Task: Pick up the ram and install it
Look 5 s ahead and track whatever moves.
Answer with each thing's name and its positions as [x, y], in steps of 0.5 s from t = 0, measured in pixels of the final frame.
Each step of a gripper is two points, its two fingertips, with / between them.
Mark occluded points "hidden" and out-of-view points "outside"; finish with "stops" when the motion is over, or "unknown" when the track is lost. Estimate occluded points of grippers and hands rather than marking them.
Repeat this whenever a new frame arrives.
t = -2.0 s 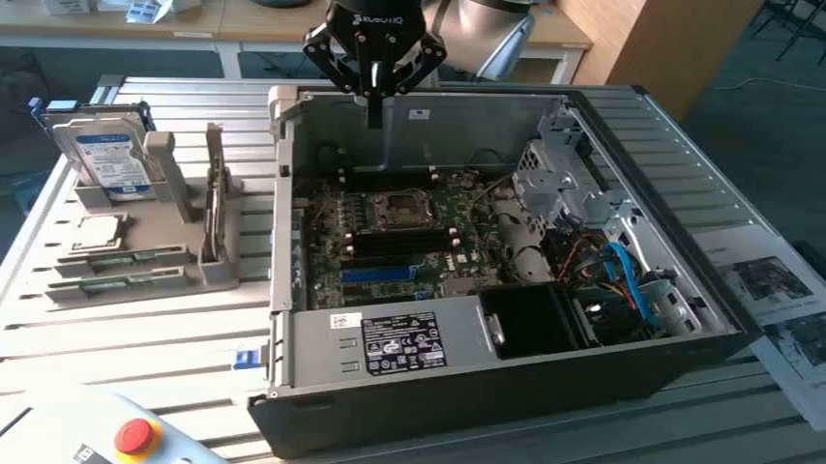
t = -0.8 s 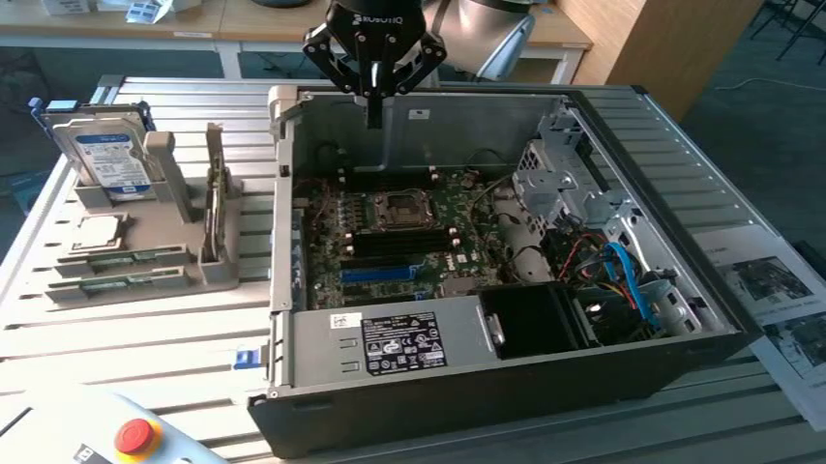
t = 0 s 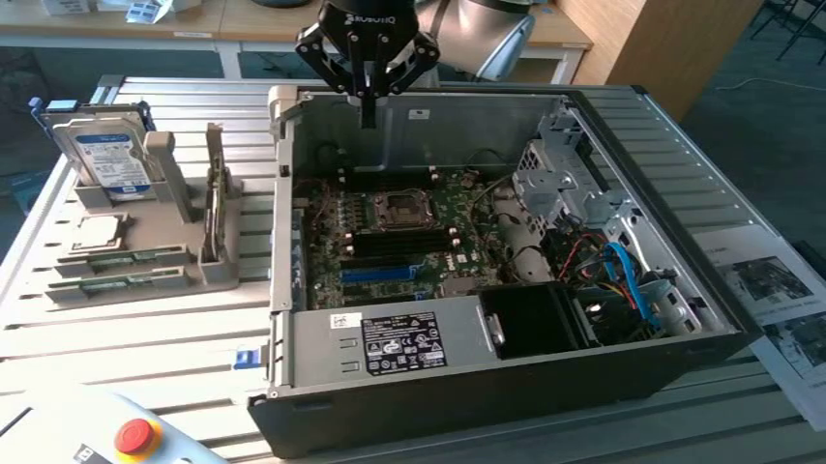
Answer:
gripper: [367, 125]/[367, 125] [355, 126]/[355, 126] [339, 126]/[339, 126] [321, 126]/[321, 126] [303, 126]/[303, 126] [285, 127]/[284, 127] [266, 127]/[266, 127] [249, 127]/[248, 127] [230, 128]/[230, 128] [212, 128]/[211, 128] [193, 128]/[193, 128]

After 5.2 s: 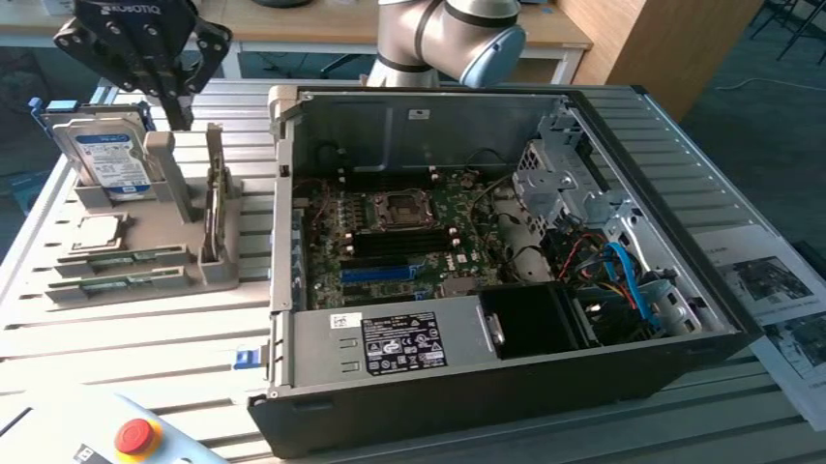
gripper: [185, 128]/[185, 128] [166, 128]/[166, 128] [148, 129]/[148, 129] [131, 129]/[130, 129] [114, 129]/[113, 129] [97, 129]/[97, 129] [83, 129]/[83, 129] [82, 129]/[81, 129] [82, 128]/[82, 128] [85, 121]/[85, 121] [87, 118]/[86, 118]

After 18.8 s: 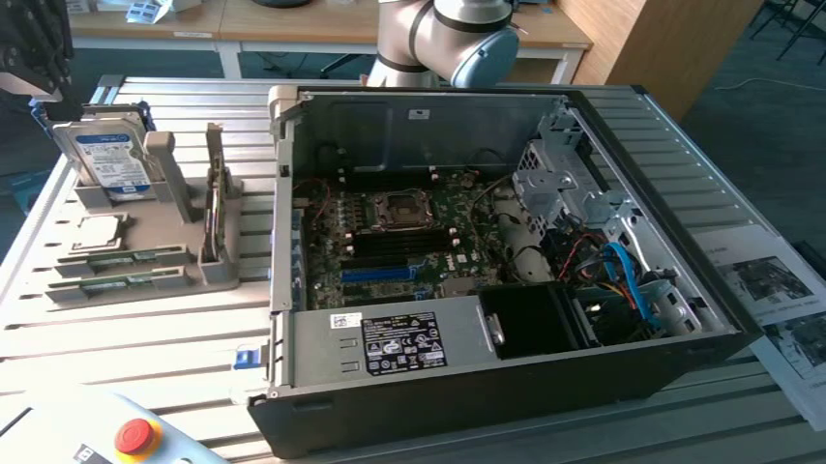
gripper: [70, 121]/[70, 121] [71, 124]/[71, 124] [73, 128]/[73, 128] [76, 133]/[76, 133] [79, 137]/[79, 137] [79, 138]/[79, 138] [79, 138]/[79, 138] [78, 141]/[78, 141] [76, 145]/[76, 145] stops

